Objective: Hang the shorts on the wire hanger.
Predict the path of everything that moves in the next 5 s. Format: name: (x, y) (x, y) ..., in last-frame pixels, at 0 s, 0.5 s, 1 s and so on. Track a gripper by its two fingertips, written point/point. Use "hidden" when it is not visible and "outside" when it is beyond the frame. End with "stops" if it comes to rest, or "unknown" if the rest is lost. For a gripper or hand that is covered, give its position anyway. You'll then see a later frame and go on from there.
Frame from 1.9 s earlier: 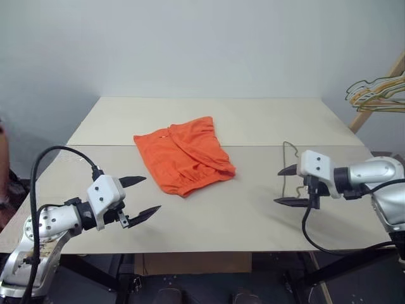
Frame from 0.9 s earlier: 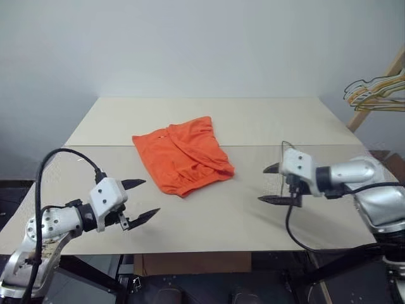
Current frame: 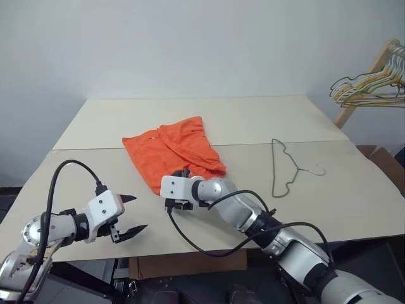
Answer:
orange shorts: (175, 157) (181, 168) (187, 179) (194, 186) (198, 186) (201, 186) (197, 184) (188, 191) (185, 91) (183, 103) (187, 166)
green wire hanger: (286, 168) (285, 168) (283, 167) (282, 167) (283, 168) (284, 168) (280, 167) (280, 167) (283, 165) (279, 164) (277, 165)
left gripper: (137, 198)/(148, 225) (134, 196)/(145, 223) (132, 194)/(142, 222) (133, 190)/(140, 215) (138, 189)/(141, 208) (143, 188)/(143, 201) (139, 198)/(139, 202) (125, 218)/(125, 220) (99, 61)/(102, 62) (95, 87)/(99, 89) (112, 201)/(113, 204)
right gripper: (186, 168)/(168, 184) (201, 187)/(191, 199) (217, 206)/(213, 213) (237, 214)/(237, 219) (242, 210)/(242, 215) (247, 206)/(247, 212) (244, 200)/(244, 205) (245, 200)/(245, 205) (270, 65)/(266, 68) (261, 93)/(258, 96) (244, 176)/(243, 181)

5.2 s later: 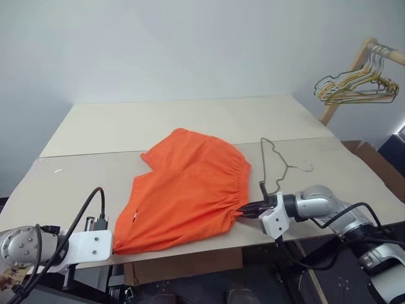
orange shorts: (188, 191) (187, 192) (186, 193) (180, 194) (175, 196) (176, 197) (177, 197) (178, 196) (178, 195) stops
green wire hanger: (277, 166) (280, 167) (281, 167) (275, 165) (269, 164) (267, 165) (266, 165) (253, 153) (237, 148) (215, 163) (208, 168)
left gripper: (119, 246)/(119, 250) (123, 227)/(123, 250) (142, 201)/(145, 238) (163, 185)/(169, 221) (165, 186)/(171, 222) (167, 186)/(173, 222) (169, 184)/(175, 221) (172, 165)/(184, 185) (179, 148)/(193, 153) (199, 144)/(203, 145) (198, 148)/(201, 150)
right gripper: (237, 210)/(237, 215) (248, 191)/(248, 211) (265, 169)/(258, 192) (276, 163)/(259, 172) (270, 168)/(257, 174) (268, 169)/(260, 173) (267, 170)/(264, 172) (251, 162)/(249, 164) (235, 160)/(234, 162) (217, 177)/(216, 179) (213, 185)/(212, 186)

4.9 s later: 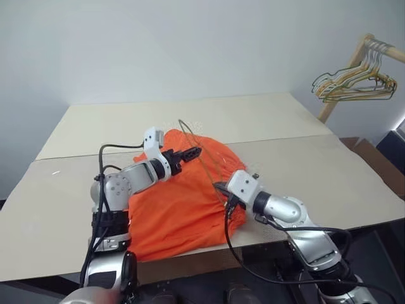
green wire hanger: (209, 167) (204, 173) (204, 153) (190, 89) (180, 79) (177, 80) (173, 81) (170, 86) (172, 91) stops
left gripper: (199, 148)/(202, 149) (194, 150)/(197, 152) (193, 132)/(196, 134) (172, 77)/(175, 78) (153, 75)/(157, 76) (147, 76)/(151, 77) (142, 77)/(146, 79) (145, 82)/(149, 83) (147, 87)/(151, 89) (151, 89)/(155, 92) (156, 92)/(159, 97)
right gripper: (213, 183)/(213, 185) (211, 191)/(210, 193) (211, 184)/(209, 187) (222, 153)/(217, 164) (235, 157)/(231, 174) (216, 161)/(215, 173) (200, 166)/(199, 171) (199, 168)/(198, 170) (207, 165)/(206, 168) (215, 164)/(214, 168) (207, 166)/(207, 168)

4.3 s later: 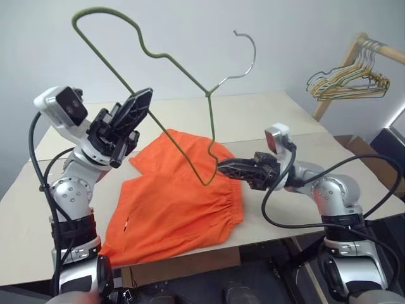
orange shorts: (177, 196) (177, 196) (177, 196) (177, 196) (177, 196) (175, 197) (176, 197) (178, 196) (180, 195) (183, 194) (186, 193)
green wire hanger: (173, 92) (174, 91) (174, 90) (189, 77) (256, 148) (296, 205) (287, 202) (278, 200) (269, 196) (265, 186) (260, 176)
left gripper: (149, 88)/(153, 90) (154, 91)/(157, 95) (158, 93)/(161, 100) (171, 111)/(176, 124) (171, 168)/(177, 198) (177, 184)/(175, 217) (177, 186)/(176, 218) stops
right gripper: (218, 164)/(217, 167) (210, 165)/(210, 168) (203, 166)/(202, 169) (204, 160)/(204, 163) (265, 198)/(264, 201) (312, 251)/(311, 255) (302, 246)/(301, 249) (292, 241)/(291, 243) (282, 236)/(282, 238) (277, 223)/(276, 225) (271, 210)/(271, 212)

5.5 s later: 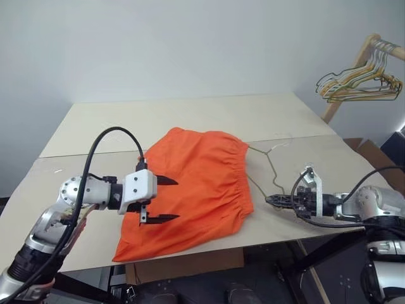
orange shorts: (187, 191) (181, 194) (178, 200) (176, 204) (176, 205) (176, 204) (174, 204) (173, 204) (178, 205) (191, 208) (200, 209)
green wire hanger: (255, 165) (238, 153) (215, 155) (203, 162) (201, 164) (200, 162) (199, 158) (199, 154) (198, 153) (194, 157) (193, 161)
left gripper: (178, 184)/(180, 216) (179, 129)/(182, 164) (182, 120)/(179, 150) (181, 140)/(172, 165) (175, 154)/(170, 168) (173, 156)/(172, 162) (171, 152)/(171, 158) (171, 149)/(171, 155) (170, 149)/(170, 154) (166, 150)/(165, 156) (164, 154)/(163, 159)
right gripper: (266, 198)/(265, 201) (261, 190)/(261, 192) (247, 186)/(247, 188) (239, 186)/(239, 189) (239, 187)/(239, 190) (245, 180)/(242, 187) (252, 186)/(245, 197) (240, 198)/(233, 207) (235, 199)/(232, 202) (252, 193)/(251, 196) (265, 190)/(265, 193)

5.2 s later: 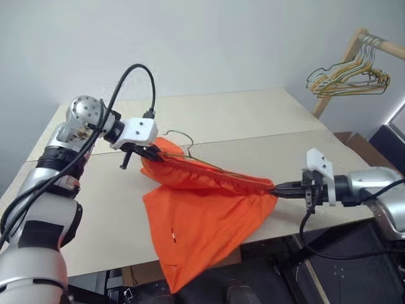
orange shorts: (202, 209) (207, 205) (210, 201) (212, 196) (211, 195) (212, 193) (212, 193) (223, 189) (248, 170) (299, 157) (341, 152)
green wire hanger: (193, 163) (195, 159) (202, 161) (206, 155) (206, 150) (206, 147) (206, 145) (228, 139) (276, 108) (346, 100) hidden
left gripper: (165, 156)/(163, 161) (165, 151)/(163, 155) (172, 150)/(171, 155) (176, 146)/(175, 151) (177, 143)/(176, 148) (178, 140)/(176, 146) (177, 139)/(176, 144) (159, 115)/(165, 139) (157, 75)/(172, 100) (178, 94)/(193, 122) (189, 104)/(205, 132)
right gripper: (268, 189)/(268, 193) (262, 168)/(262, 172) (249, 163)/(249, 167) (242, 158)/(241, 164) (241, 154)/(238, 167) (242, 150)/(237, 161) (240, 155)/(236, 160) (258, 158)/(256, 162) (294, 143)/(292, 146) (352, 139)/(351, 143) (384, 126)/(383, 129)

